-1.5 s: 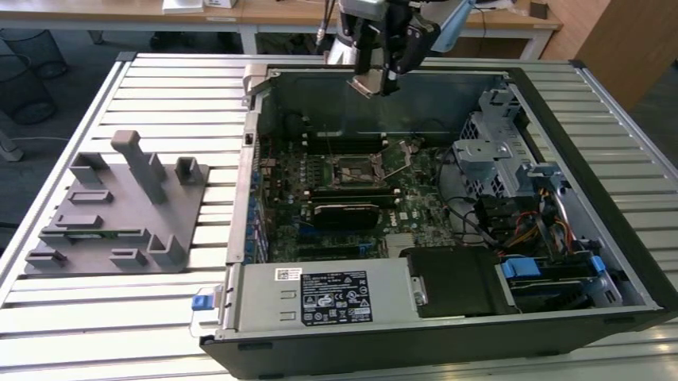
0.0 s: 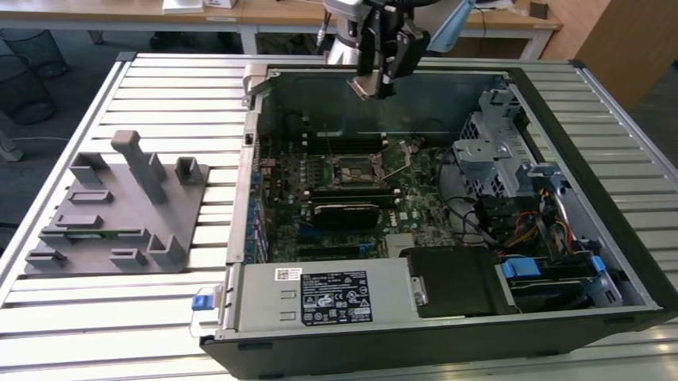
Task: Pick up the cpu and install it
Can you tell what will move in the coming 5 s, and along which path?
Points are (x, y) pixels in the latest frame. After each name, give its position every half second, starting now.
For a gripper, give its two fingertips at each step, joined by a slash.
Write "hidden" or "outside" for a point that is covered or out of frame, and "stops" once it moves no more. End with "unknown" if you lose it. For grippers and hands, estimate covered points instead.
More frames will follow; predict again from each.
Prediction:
square silver CPU: (370, 86) (370, 87) (370, 88) (370, 90) (370, 92) (370, 95) (370, 98) (370, 100) stops
gripper: (381, 103)/(364, 84) (380, 104)/(365, 85) (379, 105)/(366, 86) (377, 107)/(366, 88) (377, 109)/(366, 90) (375, 113)/(367, 93) (373, 116)/(368, 96) (373, 117)/(368, 97) stops

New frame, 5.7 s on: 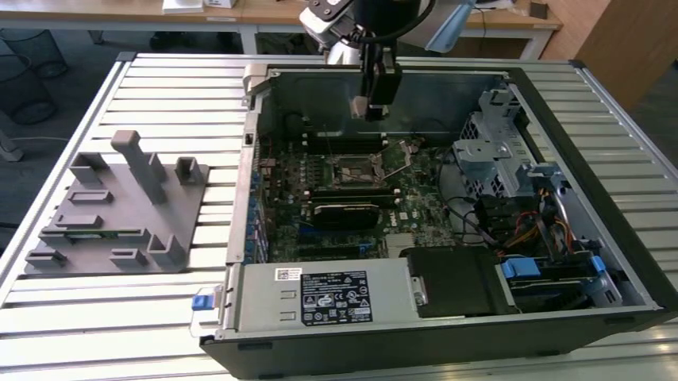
square silver CPU: (370, 108) (369, 110) (369, 111) (369, 113) (369, 116) (368, 118) (368, 121) stops
gripper: (371, 125)/(367, 105) (371, 127)/(367, 108) (371, 129)/(366, 110) (370, 131)/(366, 111) (370, 133)/(366, 113) (370, 136)/(365, 116) (369, 139)/(365, 119) stops

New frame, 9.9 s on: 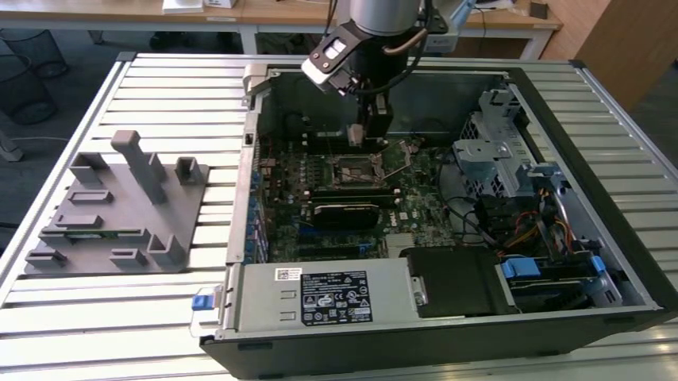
square silver CPU: (366, 134) (366, 135) (365, 137) (364, 138) (364, 139) (364, 142) (364, 144) (363, 146) stops

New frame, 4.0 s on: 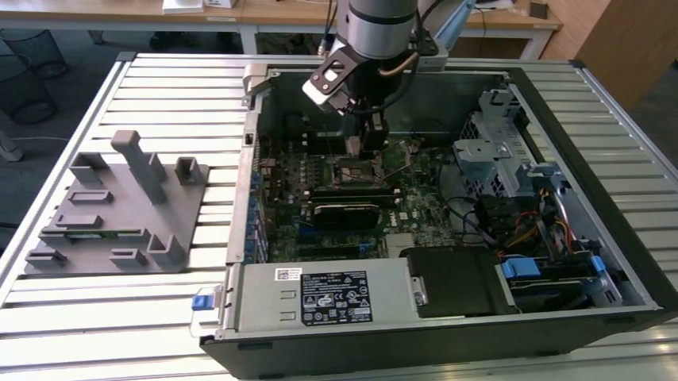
square silver CPU: (362, 147) (362, 149) (362, 150) (362, 152) (361, 154) (361, 156) (360, 158) (360, 161) stops
gripper: (364, 163)/(360, 144) (364, 164)/(360, 145) (364, 165)/(360, 145) (364, 166)/(360, 147) (363, 170)/(359, 151) (362, 174)/(359, 155) (360, 177)/(357, 157) (359, 178)/(356, 159) stops

